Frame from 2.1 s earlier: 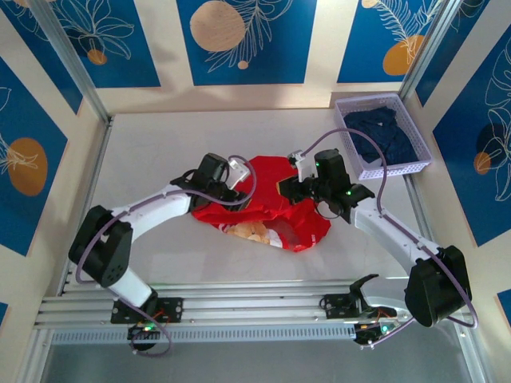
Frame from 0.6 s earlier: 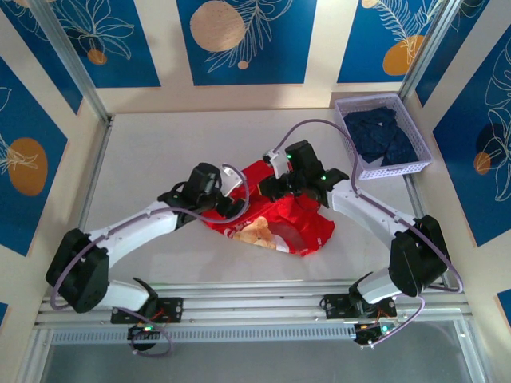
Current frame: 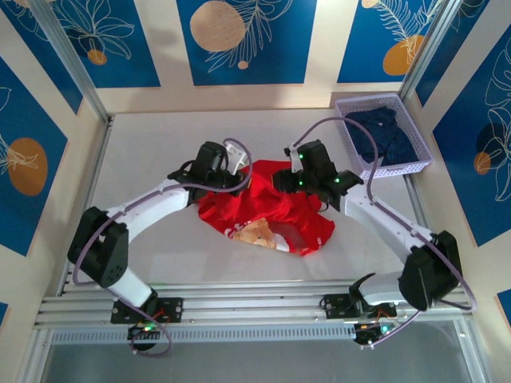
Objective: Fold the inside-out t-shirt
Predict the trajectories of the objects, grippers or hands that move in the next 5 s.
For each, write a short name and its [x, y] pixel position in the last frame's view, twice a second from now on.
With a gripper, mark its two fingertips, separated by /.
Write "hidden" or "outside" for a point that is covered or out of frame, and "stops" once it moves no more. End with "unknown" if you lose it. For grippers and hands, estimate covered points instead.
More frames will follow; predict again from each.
robot's left gripper: [249, 180]/[249, 180] [244, 180]/[244, 180] [242, 181]/[242, 181] [239, 179]/[239, 179] [212, 178]/[226, 181] [235, 191]/[245, 196] [246, 190]/[246, 190] [230, 208]/[233, 209] [234, 171]/[247, 178] [254, 173]/[254, 173] [250, 172]/[250, 172]
robot's right gripper: [275, 179]/[286, 177] [252, 210]/[260, 205] [247, 194]/[256, 189] [247, 185]/[247, 185] [249, 176]/[249, 176] [247, 169]/[247, 169] [257, 160]/[257, 160] [263, 147]/[263, 147] [256, 157]/[257, 157] [255, 159]/[257, 160] [260, 182]/[268, 178]

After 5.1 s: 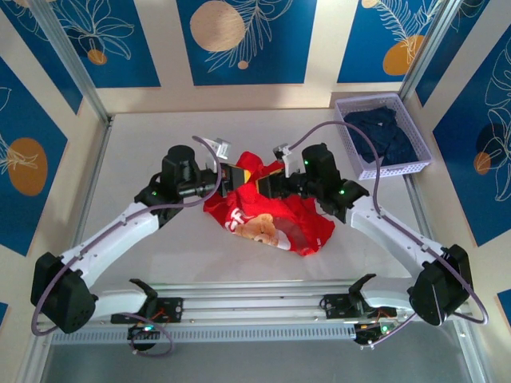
robot's left gripper: [249, 172]/[249, 172] [248, 174]/[248, 174] [235, 172]/[239, 174] [215, 175]/[229, 183] [246, 188]/[255, 196] [254, 187]/[254, 188] [247, 177]/[247, 177] [241, 175]/[241, 175] [233, 169]/[233, 169] [220, 166]/[220, 166] [227, 173]/[227, 173]
robot's right gripper: [257, 182]/[266, 177] [254, 182]/[260, 177] [263, 175]/[263, 175] [260, 177]/[260, 177] [261, 176]/[261, 176] [262, 176]/[262, 176] [264, 172]/[270, 168] [258, 197]/[266, 188] [250, 193]/[253, 191] [264, 185]/[264, 185] [261, 184]/[261, 183]

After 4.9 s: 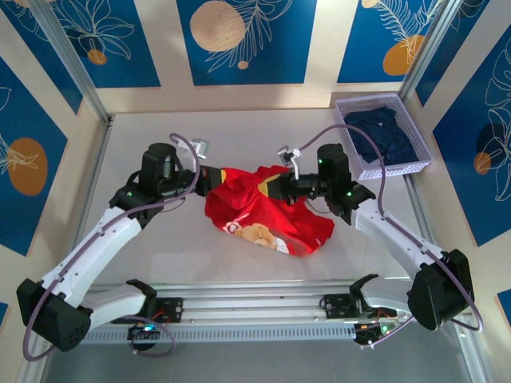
robot's left gripper: [224, 173]/[224, 173] [233, 171]/[233, 171] [234, 171]/[234, 171] [234, 171]/[234, 171] [234, 172]/[234, 172] [228, 173]/[228, 173] [228, 170]/[228, 170] stops
robot's right gripper: [260, 186]/[260, 186] [264, 183]/[269, 180] [257, 199]/[262, 193] [244, 191]/[250, 184] [247, 180]/[248, 179] [259, 177]/[259, 177] [239, 199]/[239, 199] [224, 206]/[225, 202] [239, 189]/[245, 184] [246, 180]/[253, 176] [244, 180]/[251, 174]

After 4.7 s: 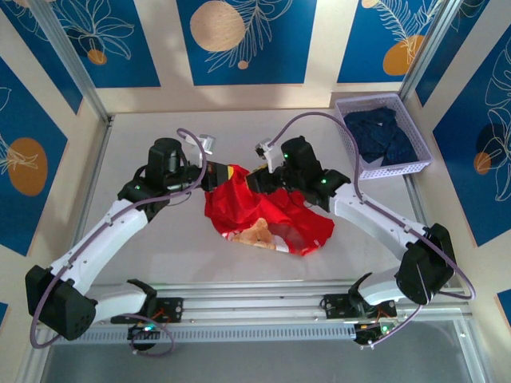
robot's left gripper: [231, 169]/[231, 169] [229, 168]/[229, 168] [211, 167]/[221, 169] [235, 183]/[244, 189] [252, 178]/[258, 185] [255, 178]/[255, 178] [252, 175]/[252, 175] [245, 178]/[245, 178] [251, 176]/[251, 176] stops
robot's right gripper: [246, 178]/[254, 173] [247, 179]/[247, 178] [251, 175]/[251, 175] [255, 175]/[255, 175] [258, 177]/[258, 177] [261, 169]/[265, 167] [257, 197]/[268, 187] [284, 178]/[284, 178] [278, 176]/[290, 171] [258, 185]/[266, 172] [257, 179]/[258, 179]

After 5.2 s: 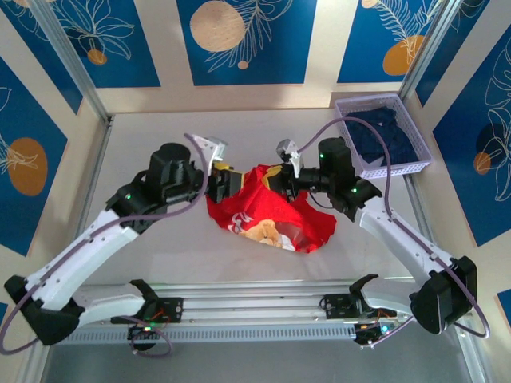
robot's left gripper: [234, 170]/[244, 176] [228, 189]/[240, 196] [237, 186]/[239, 188] [232, 189]/[232, 189] [232, 192]/[232, 192] [228, 192]/[228, 192] [227, 193]/[227, 193] [223, 194]/[223, 194] [219, 194]/[226, 198] [226, 194]/[234, 199] [230, 186]/[238, 189]
robot's right gripper: [262, 177]/[262, 176] [269, 170]/[270, 170] [271, 171]/[271, 171] [269, 172]/[270, 172] [267, 177]/[268, 175] [261, 182]/[265, 175] [258, 175]/[261, 167] [261, 167]/[262, 167] [264, 169]/[264, 168] [263, 174]/[263, 174] [264, 176]/[264, 176]

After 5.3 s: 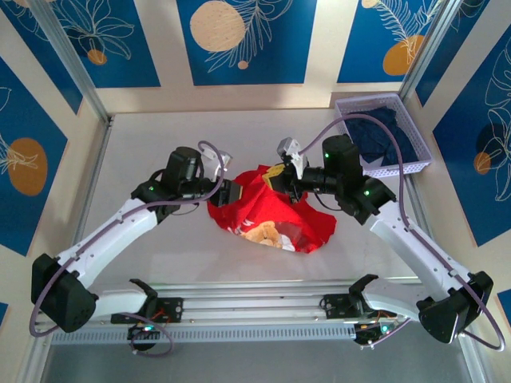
red t-shirt with teddy bear print: [271, 210] [271, 210] [271, 210] [270, 210] [270, 212] [271, 215] [271, 217] [267, 178] [260, 137] [259, 180] [259, 180]
robot's left gripper: [236, 187]/[242, 189] [237, 187]/[237, 187] [217, 194]/[217, 194] [210, 211]/[210, 211] [233, 237]/[235, 237] [214, 200]/[228, 199] [214, 190]/[228, 186] [231, 181]/[231, 181] [219, 133]/[219, 133] [217, 212]/[229, 214] [221, 224]/[236, 227]
robot's right gripper: [264, 176]/[265, 176] [265, 175]/[265, 174] [259, 183]/[259, 182] [263, 188]/[263, 188] [287, 225]/[291, 223] [290, 194]/[305, 194] [282, 174]/[298, 175] [284, 157]/[285, 157] [312, 123]/[317, 122] [295, 199]/[311, 198] [258, 205]/[272, 202]

